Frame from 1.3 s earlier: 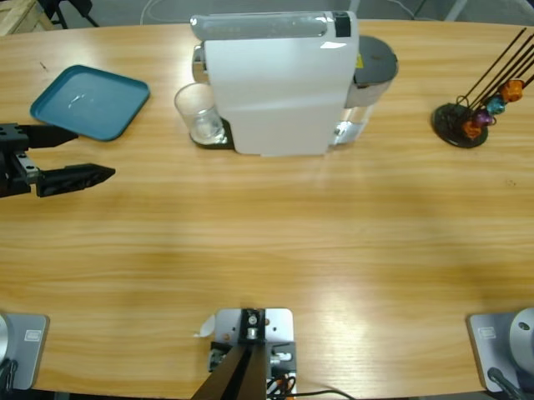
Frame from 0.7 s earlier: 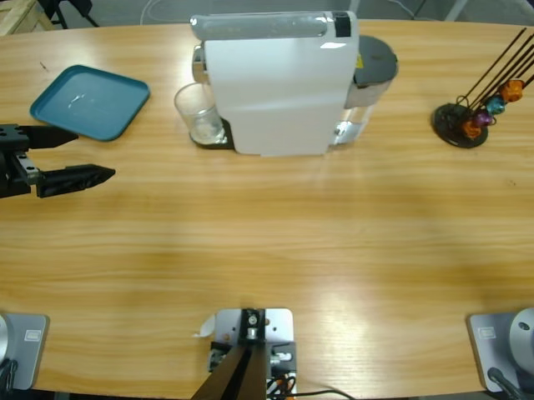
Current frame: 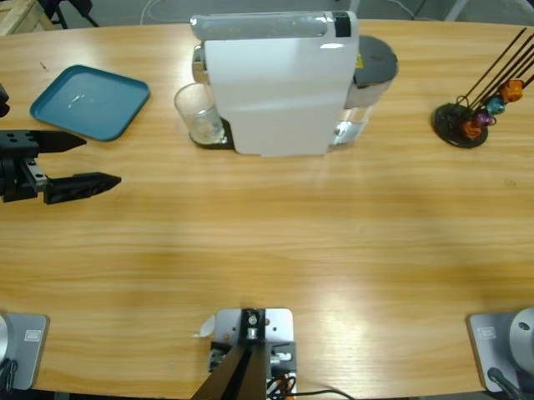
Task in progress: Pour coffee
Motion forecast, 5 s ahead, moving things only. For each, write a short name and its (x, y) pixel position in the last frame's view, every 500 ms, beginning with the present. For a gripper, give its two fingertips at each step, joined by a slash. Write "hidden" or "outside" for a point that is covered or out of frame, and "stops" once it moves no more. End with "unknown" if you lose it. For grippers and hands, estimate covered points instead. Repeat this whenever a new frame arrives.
robot's left gripper: (62, 135)/(92, 175) (63, 136)/(93, 177) (48, 140)/(77, 184) (31, 144)/(60, 191) (31, 144)/(59, 190) (30, 142)/(58, 189) (27, 135)/(55, 182) (26, 135)/(55, 181) (26, 135)/(55, 181) (28, 136)/(57, 184) (69, 96)/(92, 142)
robot's right gripper: outside outside (423, 102)/(479, 74) (456, 199)/(491, 152) (465, 185)/(499, 138) (464, 185)/(498, 139) (464, 188)/(498, 141) (466, 195)/(499, 148) (464, 195)/(497, 148) (459, 195)/(493, 149) (466, 203)/(499, 157)

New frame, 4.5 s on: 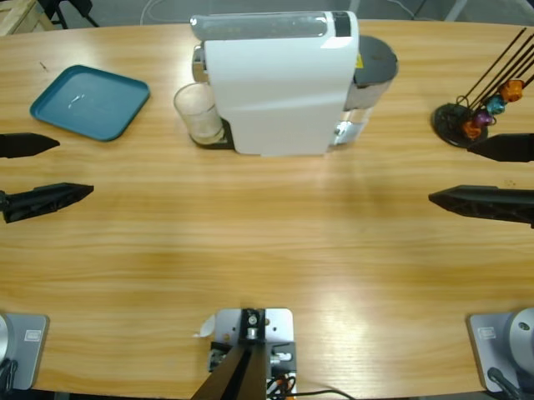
clear glass cup: (199, 113) (199, 113) (199, 113) (199, 113) (199, 113) (199, 113) (199, 109) (155, 97) (94, 90) (73, 85) (75, 84)
robot's left gripper: (28, 136)/(57, 184) (69, 96)/(92, 142) (112, 77)/(129, 121) (147, 69)/(162, 112) (172, 69)/(186, 112) (186, 89)/(190, 100) (190, 92)/(190, 92) (130, 77)/(130, 77) (47, 73)/(47, 73) (58, 72)/(58, 72) (43, 67)/(84, 79)
robot's right gripper: (459, 195)/(493, 149) (466, 203)/(499, 157) (454, 200)/(488, 156) (441, 207)/(474, 164) (440, 208)/(473, 164) (434, 209)/(467, 167) (433, 209)/(466, 167) (434, 205)/(467, 161) (438, 205)/(471, 160) (433, 205)/(466, 161) (435, 208)/(467, 164)

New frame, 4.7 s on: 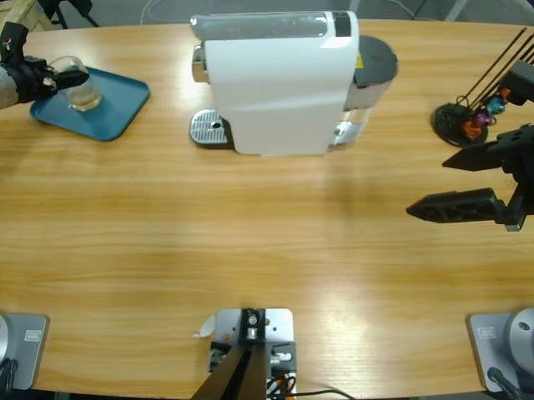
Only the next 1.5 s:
robot's left gripper: (39, 64)/(80, 75) (18, 47)/(62, 59) (9, 66)/(54, 78) (27, 141)/(48, 178)
robot's right gripper: (433, 205)/(466, 161) (438, 209)/(470, 165) (452, 209)/(484, 162) (475, 184)/(516, 142)

